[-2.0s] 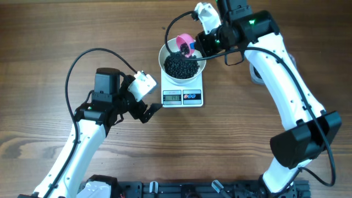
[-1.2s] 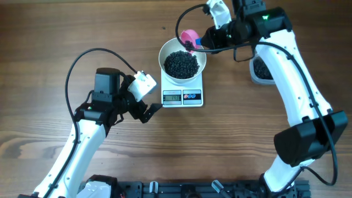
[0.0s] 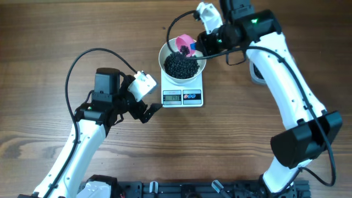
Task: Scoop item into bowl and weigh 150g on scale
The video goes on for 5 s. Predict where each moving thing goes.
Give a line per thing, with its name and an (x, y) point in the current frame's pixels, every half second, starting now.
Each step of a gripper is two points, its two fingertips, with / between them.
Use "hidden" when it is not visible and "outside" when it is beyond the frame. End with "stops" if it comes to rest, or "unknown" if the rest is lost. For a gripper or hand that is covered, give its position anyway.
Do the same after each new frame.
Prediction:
pink scoop with blue handle: (188, 45) (191, 44) (193, 42) (194, 41) (194, 42) (194, 43) (196, 44) (199, 45) (202, 45) (199, 45) (194, 45)
right gripper: (195, 48)/(195, 44) (198, 47)/(199, 43) (201, 44)/(202, 40) (203, 42)/(204, 38) (204, 43)/(204, 40) (204, 44)/(205, 41) (205, 46)/(206, 42) (208, 46)/(208, 42) (210, 47)/(210, 43) (206, 48)/(206, 44) (201, 48)/(201, 44)

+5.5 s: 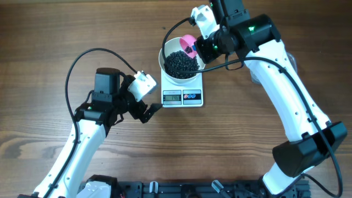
pink scoop with blue handle: (190, 46) (190, 45) (190, 45) (190, 44) (189, 39) (189, 36) (189, 35) (189, 33) (189, 32) (189, 31) (201, 23)
right gripper: (196, 49)/(195, 45) (196, 49)/(195, 44) (196, 49)/(196, 44) (196, 47)/(196, 43) (195, 45)/(196, 40) (195, 42)/(196, 37) (195, 41)/(196, 37) (194, 40)/(196, 35) (194, 39)/(196, 34) (194, 38)/(196, 33) (209, 30)/(210, 25)

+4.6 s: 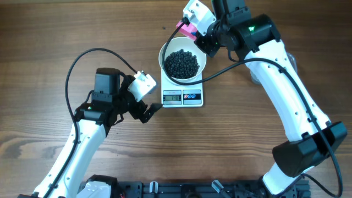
pink scoop with blue handle: (189, 31) (205, 21) (278, 30) (279, 50) (282, 68) (285, 72) (276, 73) stops
right gripper: (194, 37)/(196, 32) (212, 28)/(214, 23) (284, 35)/(285, 31) (286, 53)/(288, 49) (290, 68)/(289, 60) (296, 75)/(284, 52) (288, 90)/(271, 66) (301, 88)/(283, 63) (302, 85)/(295, 65) (290, 85)/(300, 73) (277, 84)/(306, 82)

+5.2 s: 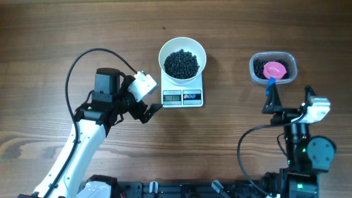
left gripper: (136, 76)/(162, 105) (136, 76)/(162, 105) (136, 76)/(162, 105) (136, 76)/(162, 105) (136, 79)/(162, 107) (125, 84)/(153, 106) (111, 98)/(141, 110) (101, 101)/(133, 108) (95, 103)/(127, 104) stops
right gripper: (272, 84)/(308, 86) (263, 95)/(297, 94) (259, 99)/(292, 99) stops

